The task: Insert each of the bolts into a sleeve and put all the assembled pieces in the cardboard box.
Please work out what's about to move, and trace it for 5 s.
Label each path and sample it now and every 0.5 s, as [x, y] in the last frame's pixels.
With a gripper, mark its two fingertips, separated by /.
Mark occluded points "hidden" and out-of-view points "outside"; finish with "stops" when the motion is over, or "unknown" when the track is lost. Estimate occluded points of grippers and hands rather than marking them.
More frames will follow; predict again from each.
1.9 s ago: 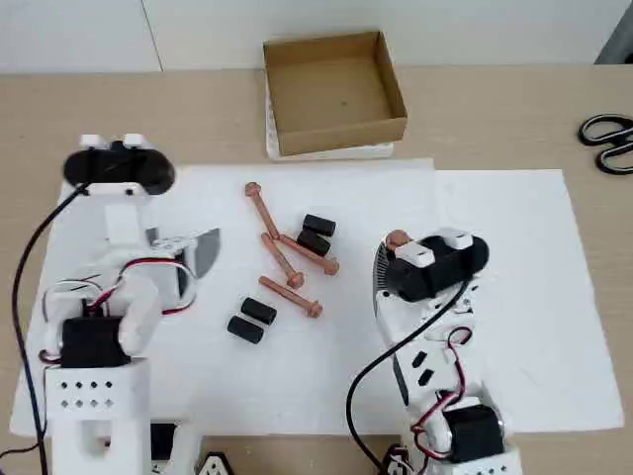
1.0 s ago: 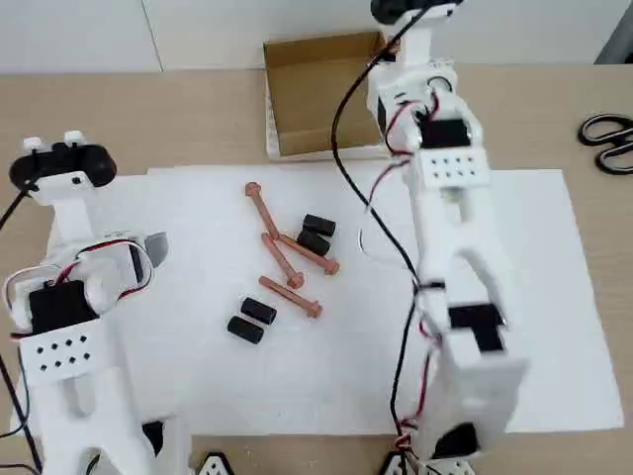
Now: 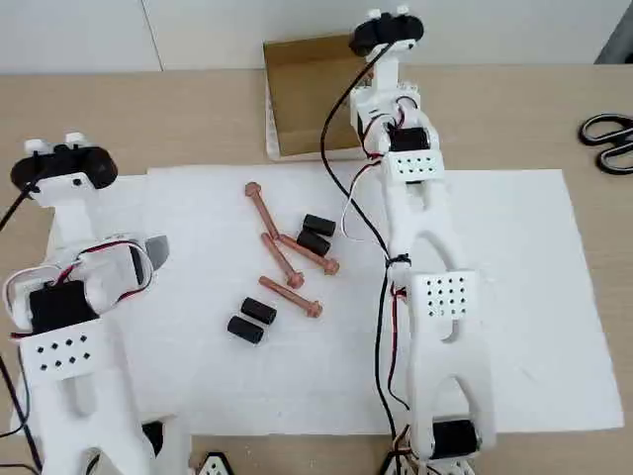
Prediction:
copper bolt: [370, 90] hidden hidden hidden hidden [382, 103] stops
left gripper: [108, 242]/[166, 237] [108, 242]/[166, 237] [108, 242]/[166, 237] [113, 259]/[171, 255] [113, 259]/[171, 255] [83, 269]/[139, 252] [69, 294]/[121, 273] [54, 320]/[103, 294] [51, 325]/[99, 298] stops
right gripper: [360, 97]/[380, 94] [358, 95]/[391, 91] [348, 107]/[388, 102] [323, 115]/[366, 103] [351, 184]/[398, 171] [357, 252]/[402, 240] [311, 284]/[345, 265] [264, 316]/[289, 290] [247, 336]/[265, 307] [240, 344]/[256, 316] [237, 343]/[254, 314]

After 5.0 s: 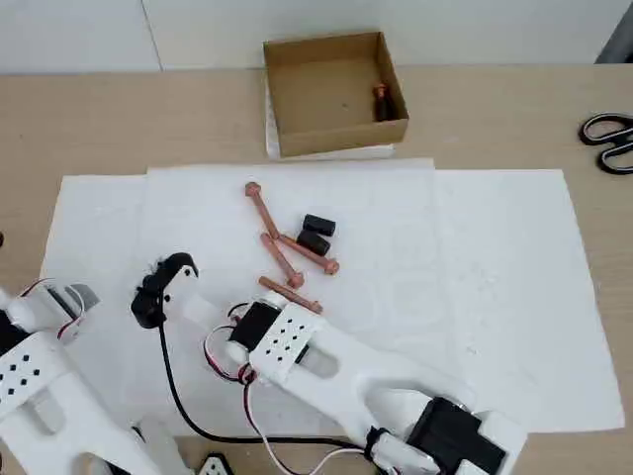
black sleeve: hidden hidden hidden hidden hidden hidden [400, 237] [396, 250] [394, 260] [395, 265] [395, 268]
left gripper: [51, 325]/[99, 298] [51, 325]/[99, 298] [51, 325]/[99, 298] [51, 325]/[99, 298] [51, 325]/[99, 298] [51, 325]/[99, 298] [113, 274]/[169, 267] [139, 271]/[193, 267] [154, 269]/[208, 266] stops
right gripper: [237, 343]/[254, 314] [241, 339]/[261, 310] [241, 338]/[255, 317] [238, 330]/[249, 313] [230, 313]/[242, 295] [315, 218]/[336, 209] [389, 238]/[411, 236] [385, 254]/[408, 250] [383, 265]/[406, 261] [384, 270]/[406, 266] [382, 272]/[407, 268]

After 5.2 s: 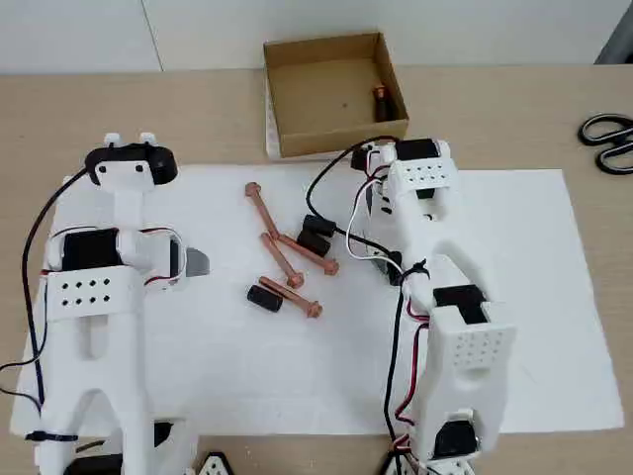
black sleeve: [395, 268] [394, 270] [394, 270] [396, 262] [407, 244] [427, 238] stops
left gripper: [154, 269]/[208, 266] [154, 269]/[208, 266] [154, 269]/[208, 266] [157, 259]/[211, 255] [165, 235]/[220, 229] [195, 212]/[247, 201] [230, 204]/[277, 184] [243, 217]/[284, 195] [244, 216]/[278, 199] [246, 215]/[270, 203] [249, 213]/[264, 205]
right gripper: [381, 273]/[407, 268] [381, 275]/[405, 270] [382, 275]/[405, 270] [385, 266]/[408, 261] [396, 245]/[419, 242] [416, 238]/[439, 238] stops

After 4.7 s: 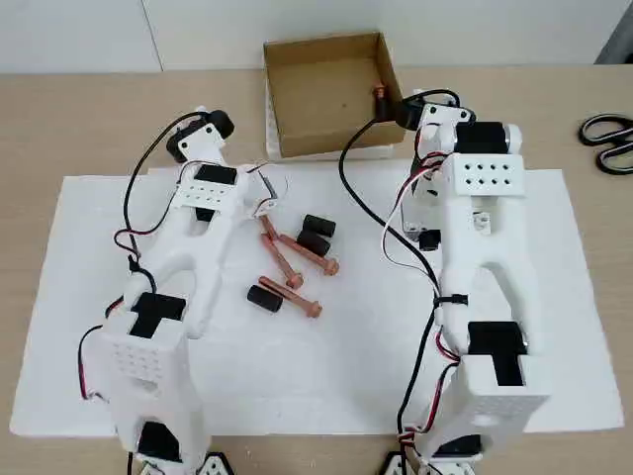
black sleeve: [429, 238] [429, 238] [429, 243] [428, 247] hidden hidden [418, 228] hidden hidden hidden hidden
copper bolt: [261, 211] [258, 213] [266, 199] [273, 185] [280, 157] [278, 141] [253, 163] [216, 209] [210, 249] [213, 264] [215, 266]
left gripper: [247, 215]/[267, 205] [250, 212]/[262, 206] [258, 195]/[270, 190] [266, 178]/[278, 173] [272, 148]/[287, 146] [269, 134]/[286, 134] [245, 158]/[262, 159] [209, 200]/[223, 201] [205, 241]/[220, 244] [204, 251]/[230, 255] [205, 255]/[232, 258]
right gripper: [417, 238]/[441, 238] [417, 238]/[441, 238] [417, 243]/[441, 243] [416, 247]/[440, 247] [415, 234]/[439, 233] [409, 226]/[435, 224] [397, 234]/[422, 229] [380, 243]/[405, 237] stops

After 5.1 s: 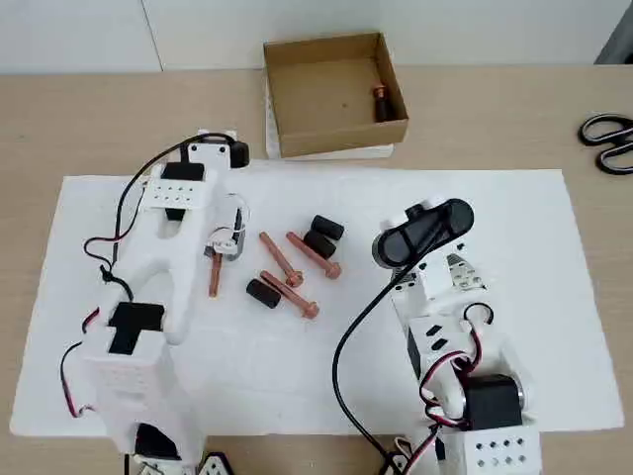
black sleeve: hidden hidden hidden [433, 240] [412, 253] [385, 269] [360, 282] [347, 288] [340, 286] [336, 280] [334, 282]
copper bolt: [216, 266] [215, 266] [210, 246] [197, 196] [230, 187] [274, 187] [307, 187] [297, 181] [302, 192] [324, 208] [333, 222]
left gripper: [206, 256]/[232, 259] [209, 255]/[224, 257] [204, 237]/[219, 238] [191, 185]/[205, 187] [223, 177]/[238, 178] [266, 179]/[282, 180] [299, 179]/[316, 181] [288, 173]/[306, 175] [293, 185]/[312, 186] [314, 200]/[334, 203] [324, 214]/[343, 217]
right gripper: [377, 245]/[402, 238] [377, 245]/[402, 238] [378, 245]/[403, 238] [410, 242]/[438, 238] [396, 254]/[423, 250] [370, 270]/[396, 264] [347, 284]/[371, 276] [334, 290]/[358, 281] [327, 288]/[351, 279] [324, 283]/[347, 274] [322, 285]/[346, 276]

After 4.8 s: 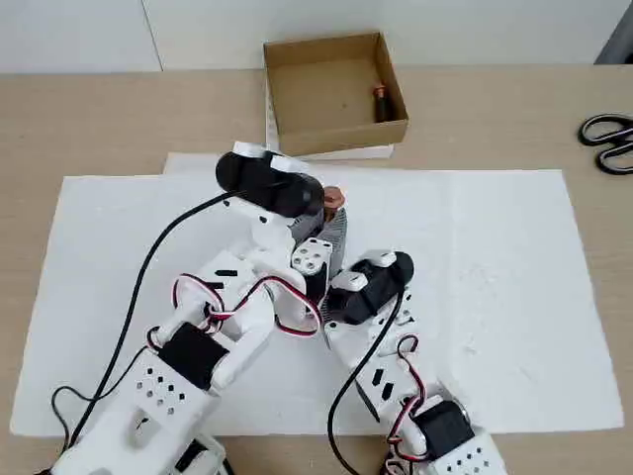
black sleeve: [334, 282] hidden hidden hidden hidden hidden [337, 286] [385, 268] [420, 184] [387, 72] [333, 82]
copper bolt: [331, 218] [336, 229] [335, 235] [333, 241] [330, 256] [330, 275] [337, 282] [386, 263] [421, 174] [385, 64] [333, 77]
left gripper: [322, 209]/[341, 212] [327, 222]/[345, 224] [327, 227]/[345, 230] [324, 232]/[342, 235] [320, 246]/[341, 251] [309, 260]/[336, 281] [258, 259]/[306, 290] [133, 244]/[197, 247] [71, 252]/[134, 242] [53, 289]/[109, 267] [47, 317]/[99, 288]
right gripper: [322, 285]/[346, 276] [322, 285]/[346, 276] [322, 285]/[346, 276] [322, 285]/[346, 276] [321, 285]/[345, 277] [321, 287]/[344, 278] [325, 285]/[349, 276] [372, 262]/[397, 258] [406, 180]/[432, 177] [376, 76]/[398, 71] [323, 86]/[343, 81]

